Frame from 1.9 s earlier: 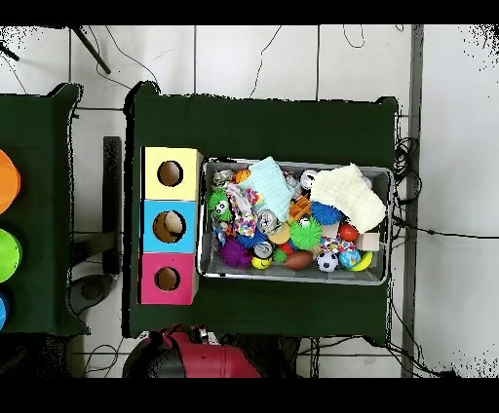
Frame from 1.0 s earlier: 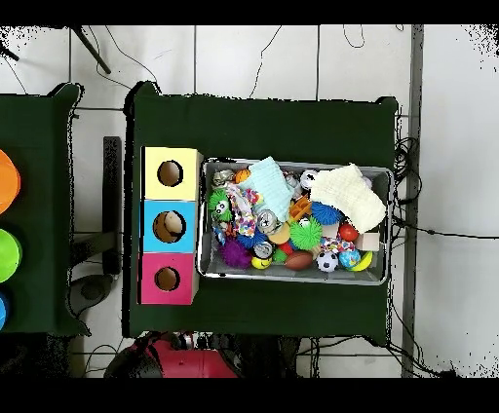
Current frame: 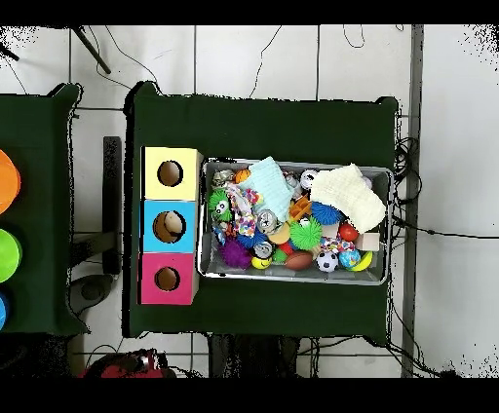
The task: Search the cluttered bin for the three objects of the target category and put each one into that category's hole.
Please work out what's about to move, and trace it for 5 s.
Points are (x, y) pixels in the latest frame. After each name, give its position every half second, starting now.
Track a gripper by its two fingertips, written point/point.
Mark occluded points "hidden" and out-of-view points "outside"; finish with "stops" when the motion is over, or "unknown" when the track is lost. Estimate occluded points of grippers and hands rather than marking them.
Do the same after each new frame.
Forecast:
gripper: (138, 353)/(155, 349) (134, 351)/(150, 346) (136, 340)/(152, 336) (132, 317)/(149, 314) (129, 299)/(146, 295) (130, 283)/(147, 280) (131, 266)/(148, 263) (131, 248)/(148, 245) (128, 234)/(145, 231) (125, 223)/(143, 219) (125, 219)/(143, 216)

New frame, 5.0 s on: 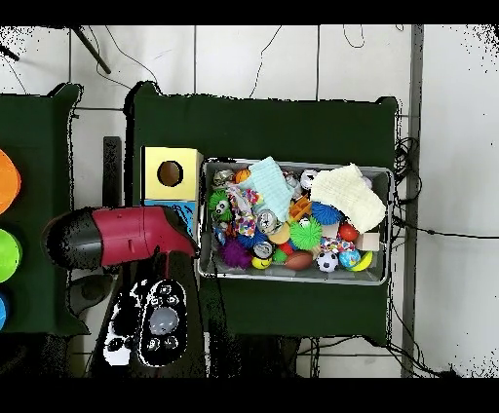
gripper: (125, 219)/(143, 216) (126, 219)/(143, 216) (124, 216)/(142, 212) (123, 212)/(141, 209) (135, 209)/(153, 206) (156, 202)/(175, 200) (173, 209)/(192, 208) (187, 226)/(206, 226) (189, 237)/(208, 236) (189, 238)/(207, 237) (185, 236)/(203, 234)

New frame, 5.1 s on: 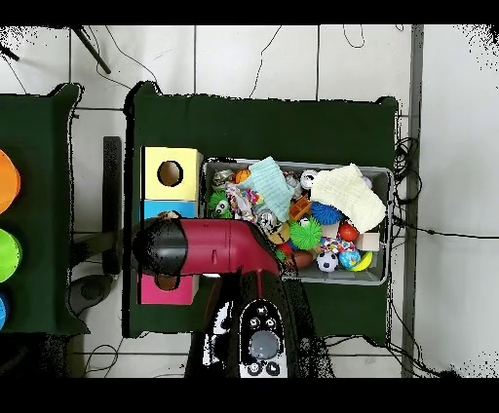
gripper: (183, 235)/(201, 233) (177, 225)/(194, 223) (170, 204)/(188, 201) (165, 187)/(183, 184) (164, 178)/(183, 175) (163, 167)/(181, 165) (160, 151)/(178, 149) (160, 153)/(178, 150) (164, 164)/(182, 162) (169, 175)/(187, 173) (173, 181)/(192, 178)

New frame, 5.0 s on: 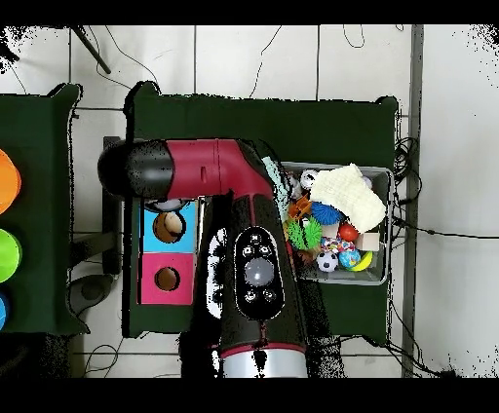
gripper: (173, 181)/(192, 178) (182, 189)/(201, 187) (203, 195)/(222, 194) (217, 192)/(236, 192) (223, 192)/(242, 192) (222, 192)/(241, 192) (235, 202)/(254, 203) (248, 212)/(267, 213) (250, 213)/(269, 214) (249, 207)/(268, 208) (242, 206)/(260, 206)

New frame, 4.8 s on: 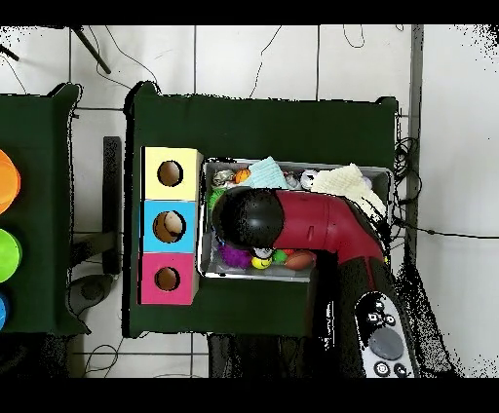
polka-dot cloth: (243, 209) (243, 209) (243, 209) (243, 209) (243, 209) (244, 209) (244, 210) (246, 213) (246, 216) (245, 220) (239, 225)
gripper: (245, 204)/(264, 205) (235, 211)/(253, 211) (233, 217)/(250, 216) (232, 222)/(249, 221) (231, 223)/(247, 222) (231, 224)/(247, 223) (235, 224)/(250, 223) (238, 227)/(253, 226) (238, 228)/(253, 227) (234, 239)/(249, 237) (223, 252)/(238, 249)

